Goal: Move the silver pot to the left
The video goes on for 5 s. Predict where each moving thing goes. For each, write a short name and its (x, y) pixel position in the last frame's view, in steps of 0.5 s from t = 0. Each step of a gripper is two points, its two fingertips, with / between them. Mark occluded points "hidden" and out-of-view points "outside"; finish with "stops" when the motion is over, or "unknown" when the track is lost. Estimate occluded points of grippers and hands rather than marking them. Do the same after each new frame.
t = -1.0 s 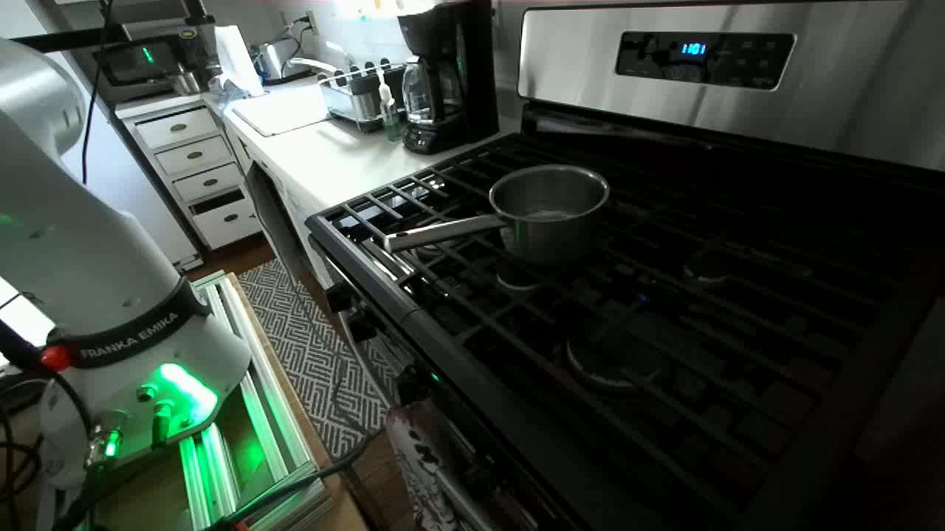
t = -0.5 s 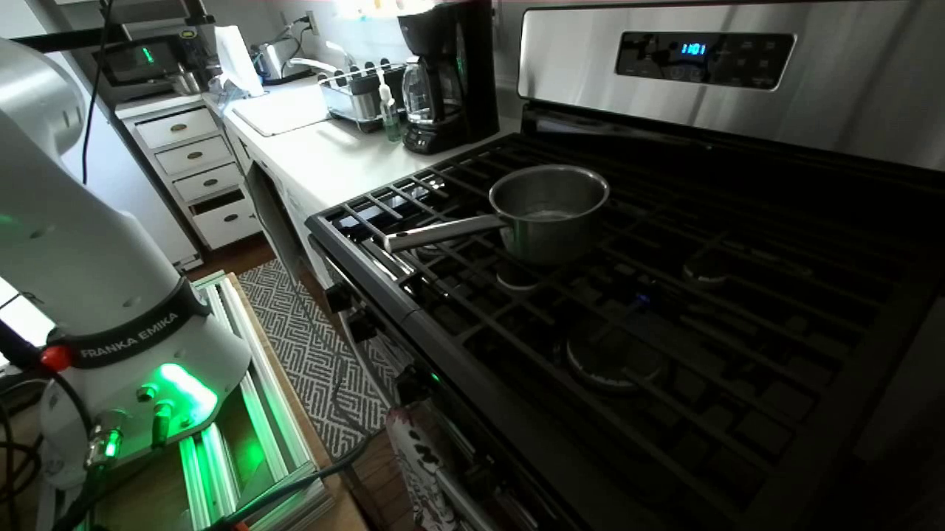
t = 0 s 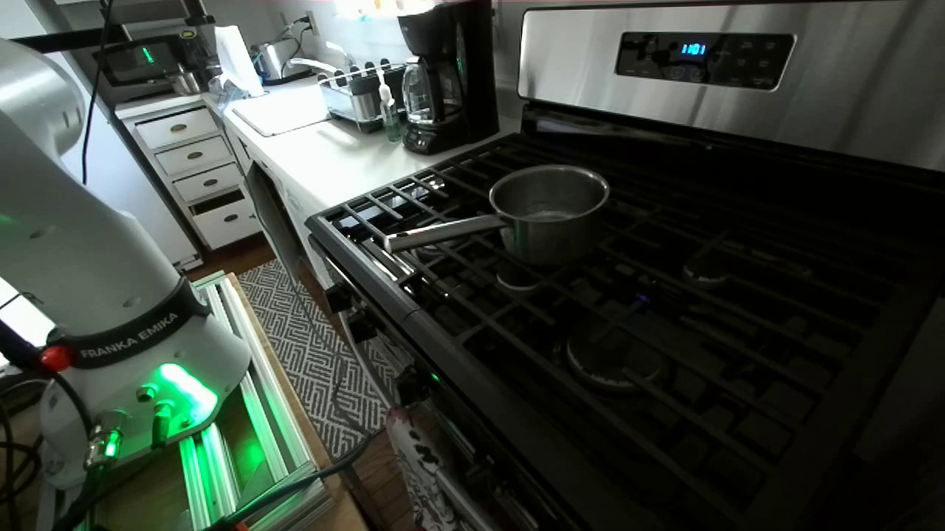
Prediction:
silver pot: (533, 215) (533, 215) (533, 215) (533, 215) (533, 215) (533, 215) (532, 213) (526, 204) (520, 196) (510, 183) (506, 174)
black robot gripper: outside (409, 27)/(450, 41) (405, 56)/(449, 77) (405, 135)/(449, 163) (408, 205)/(449, 238) (421, 219)/(446, 242) (433, 230)/(445, 245) (437, 221)/(448, 235) (440, 211)/(452, 224) (443, 191)/(457, 203) (448, 181)/(463, 191)

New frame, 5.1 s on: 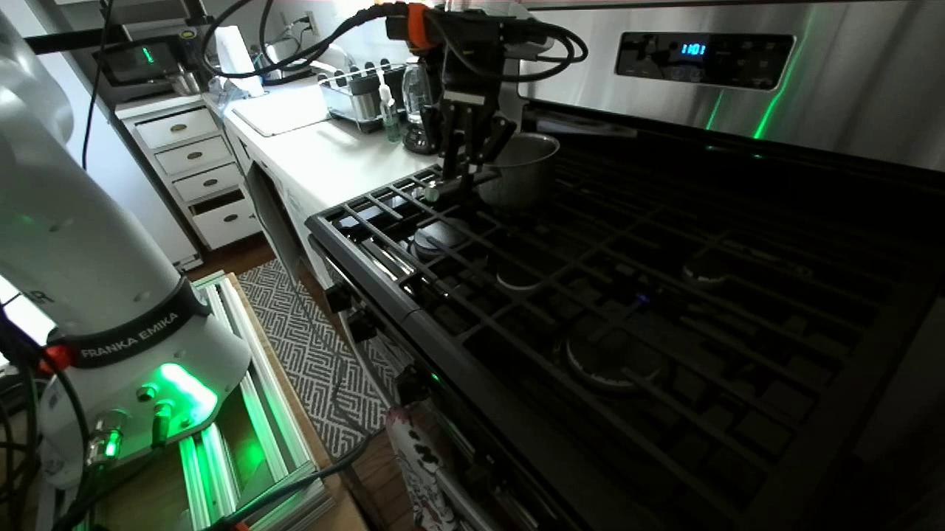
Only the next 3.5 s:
black robot gripper: (449, 180)/(464, 190) (450, 174)/(467, 184) (452, 171)/(468, 181) (450, 150)/(482, 160) (449, 129)/(495, 139) (447, 106)/(508, 116) (439, 58)/(503, 63) (429, 43)/(494, 44)

